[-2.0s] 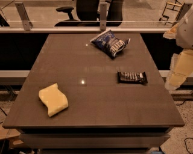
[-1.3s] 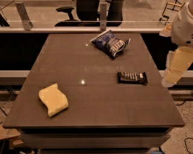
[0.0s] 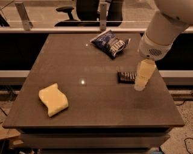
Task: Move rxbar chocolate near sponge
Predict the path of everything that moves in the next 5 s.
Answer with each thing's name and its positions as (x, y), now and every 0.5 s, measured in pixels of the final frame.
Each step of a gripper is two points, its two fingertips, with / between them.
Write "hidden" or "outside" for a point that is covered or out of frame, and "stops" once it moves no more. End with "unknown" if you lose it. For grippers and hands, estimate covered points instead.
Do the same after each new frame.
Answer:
black chocolate rxbar: (132, 78) (132, 78) (132, 78) (132, 78) (132, 78) (132, 78) (132, 78) (132, 78) (131, 80) (129, 84) (130, 83)
robot gripper with yellow fingers: (139, 89)/(139, 71) (133, 89)/(134, 72) (131, 89)/(132, 73) (130, 91)/(131, 75) (129, 94)/(130, 77) (127, 97)/(129, 79) (127, 99)/(129, 81) (127, 96)/(129, 80) (127, 94)/(128, 81) (127, 91)/(128, 82) (129, 88)/(130, 81)

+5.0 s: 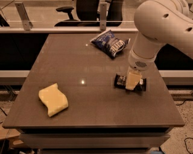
black chocolate rxbar: (130, 83) (131, 81) (129, 81) (125, 83) (115, 85) (105, 87) (96, 90) (89, 93) (85, 94) (83, 94) (83, 94)
robot gripper with yellow fingers: (129, 88)/(130, 81) (130, 87)/(130, 78) (128, 88)/(127, 77) (125, 90)/(123, 78) (115, 92)/(114, 80) (105, 95)/(104, 82) (96, 98)/(95, 85) (89, 101)/(88, 88) (85, 101)/(85, 90) (83, 102)/(83, 91) (82, 101)/(83, 91)

